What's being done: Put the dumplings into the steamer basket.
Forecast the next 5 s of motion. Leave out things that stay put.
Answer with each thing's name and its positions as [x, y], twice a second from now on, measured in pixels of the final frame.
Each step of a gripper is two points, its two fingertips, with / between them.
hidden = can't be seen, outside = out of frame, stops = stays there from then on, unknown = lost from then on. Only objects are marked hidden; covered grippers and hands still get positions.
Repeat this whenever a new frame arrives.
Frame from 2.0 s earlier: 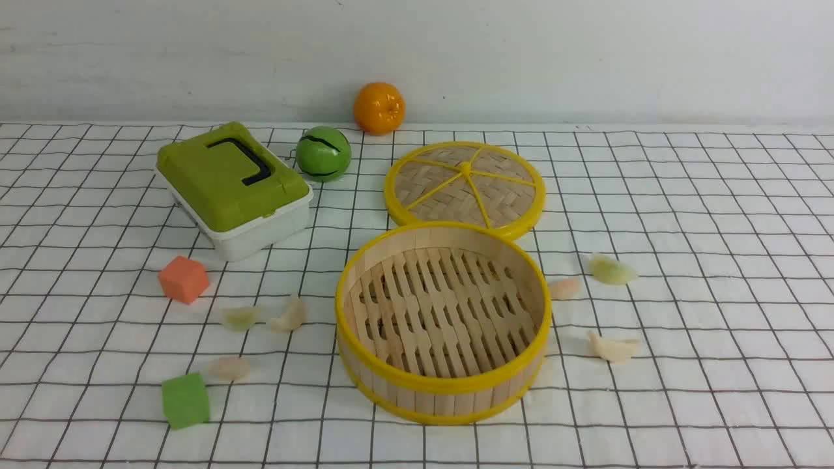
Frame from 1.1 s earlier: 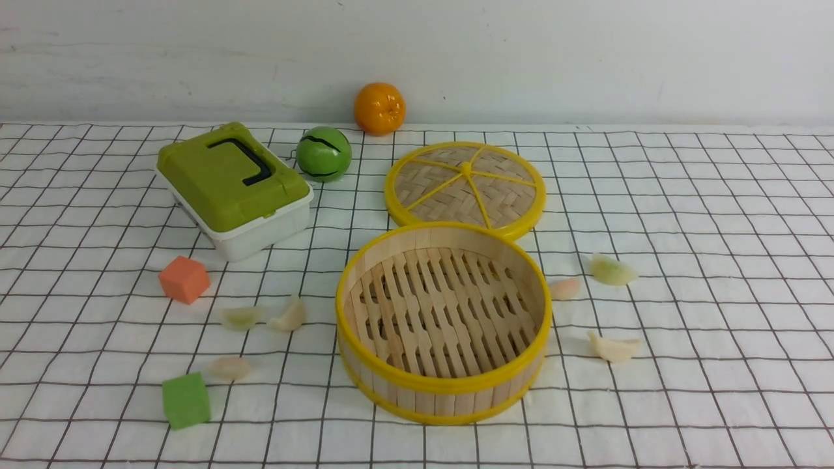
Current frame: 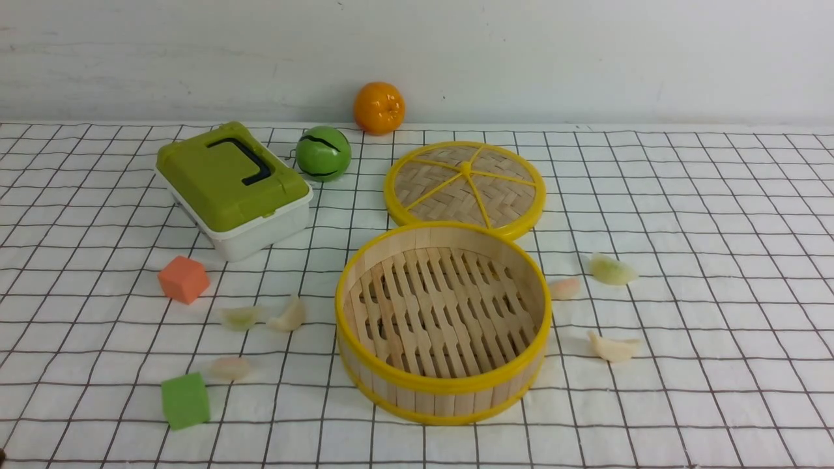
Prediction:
robot's left gripper: outside outside outside outside [53, 211]/[53, 211] [257, 308]/[257, 308] [300, 282]/[306, 282] [277, 295]/[301, 294] [273, 296]/[299, 298] [277, 306]/[304, 308] [279, 318]/[299, 319]
robot's right gripper: outside outside outside outside outside [749, 437]/[751, 437] [702, 440]/[704, 439] [703, 435]/[705, 434] stops

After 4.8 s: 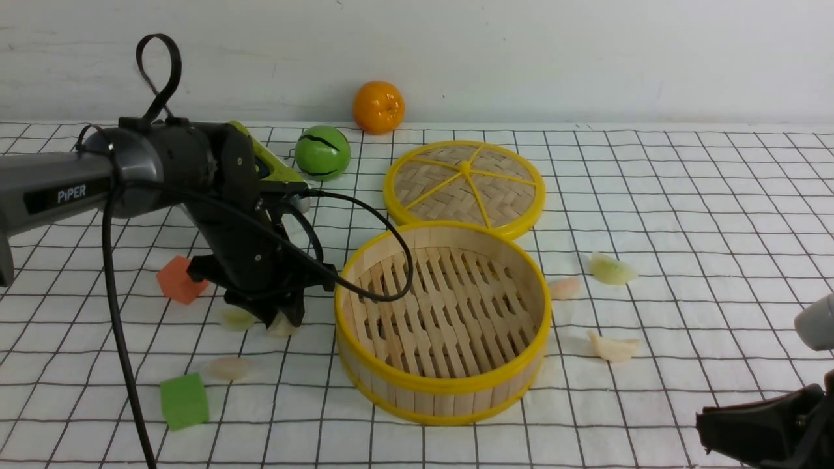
white dumpling: [283, 320] [286, 320] [288, 320] [288, 320] [285, 324] [280, 313] [317, 268] [384, 286] [398, 301] stops
robot's left gripper: [277, 318]/[300, 319] [281, 320]/[300, 320] [287, 288]/[289, 288] [279, 290]/[310, 296] [277, 323]/[304, 327] [278, 322]/[301, 324] [282, 267]/[306, 266] [406, 258]/[416, 258] [413, 252]/[413, 252] [272, 142]/[272, 142] [238, 283]/[241, 283]

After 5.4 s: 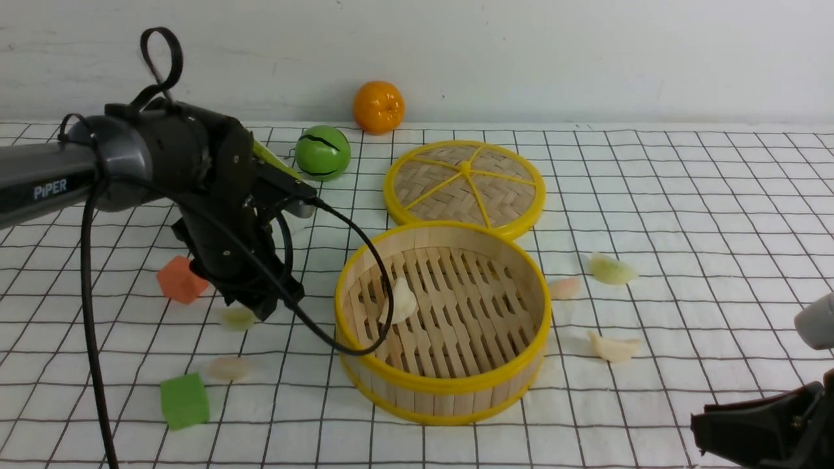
pale green dumpling: [240, 317] [235, 319] [237, 284] [352, 292] [439, 303] [442, 300] [456, 290] [461, 293] stops
robot's left gripper: [243, 293]/[271, 310] [241, 306]/[261, 320] [237, 289]/[259, 290] [371, 234]/[395, 232] [445, 295]/[467, 294] [438, 294]/[468, 292] [386, 187]/[436, 188] [221, 321]/[271, 336] [230, 346]/[269, 365] [247, 303]/[270, 309] [234, 336]/[240, 337]
robot's right gripper: [696, 432]/[707, 425] [695, 432]/[708, 425] [694, 432]/[707, 425] [693, 432]/[707, 425] [692, 437]/[706, 429] [691, 440]/[706, 431] [690, 442]/[705, 433] [685, 440]/[701, 431] [682, 448]/[699, 438] stops

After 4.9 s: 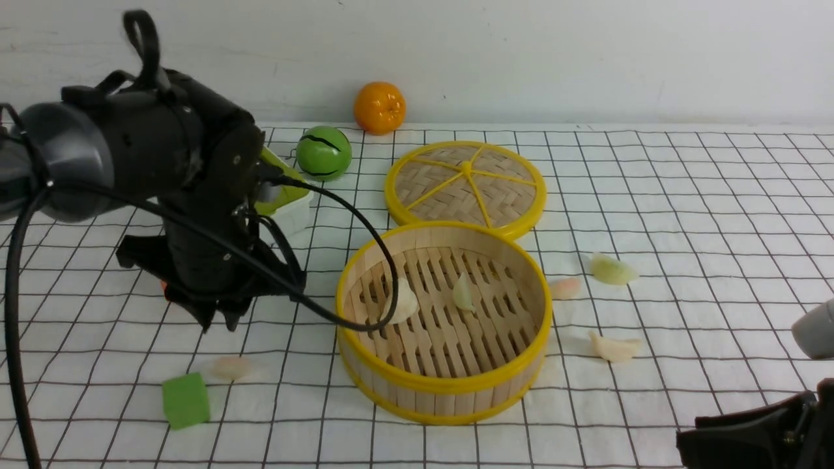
pink dumpling: [231, 369] [226, 367] [226, 369] [227, 371] [227, 371] [227, 371] [226, 371] [227, 364] [310, 302] [415, 245] [425, 281]
robot's left gripper: [213, 309]/[236, 313] [251, 377]/[251, 377] [251, 321]/[251, 321] [238, 329]/[238, 329] [244, 335]/[247, 334] [216, 346]/[251, 345] [212, 352]/[247, 351] [225, 357]/[242, 357] [248, 265]/[266, 262] [449, 233]/[468, 234] [434, 266]/[450, 268]

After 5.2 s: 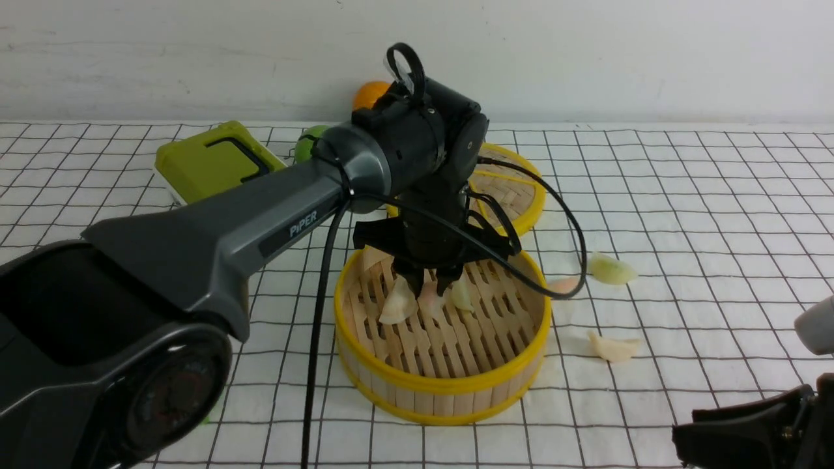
white dumpling: [614, 347] [614, 347] [614, 347] [614, 347] [614, 347] [614, 347] [615, 346] [630, 351] [569, 330] [470, 311] [417, 339]
robot's left gripper: [431, 282]/[448, 284] [423, 283]/[451, 284] [432, 181]/[456, 183] outside outside outside outside outside outside outside outside
robot's right gripper: [677, 443]/[696, 431] [675, 441]/[693, 430] [672, 440]/[690, 429] [693, 417]/[714, 413] [756, 283]/[805, 279] [615, 351]/[639, 322] [597, 374]/[614, 341] [603, 358]/[616, 347] [602, 301]/[620, 296] [434, 301]/[454, 297] [401, 333]/[425, 330]

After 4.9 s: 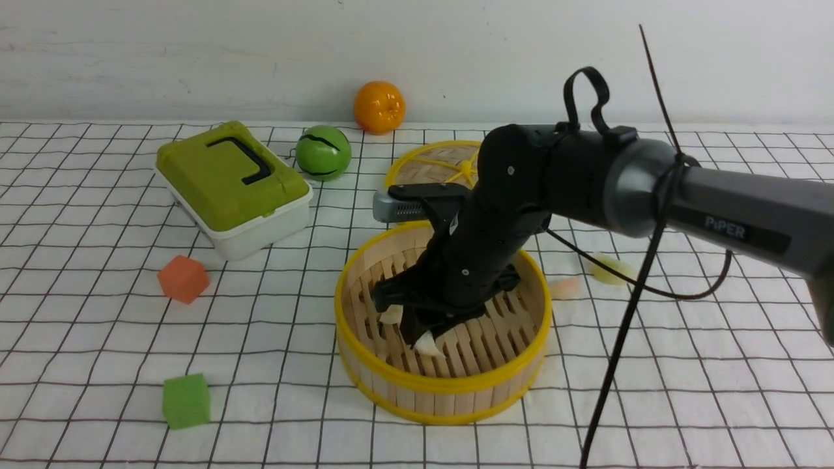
white dumpling: [426, 341] [403, 333] stops
robot's right gripper: [405, 339]/[424, 335] [390, 328]/[435, 322] [574, 211]/[618, 195] [474, 287]/[477, 287] [428, 319]/[428, 318] [414, 313]/[415, 313] [372, 304]/[373, 303] [405, 346]/[406, 345] [469, 219]/[471, 218] [576, 261]/[600, 245] [593, 285]/[621, 270]

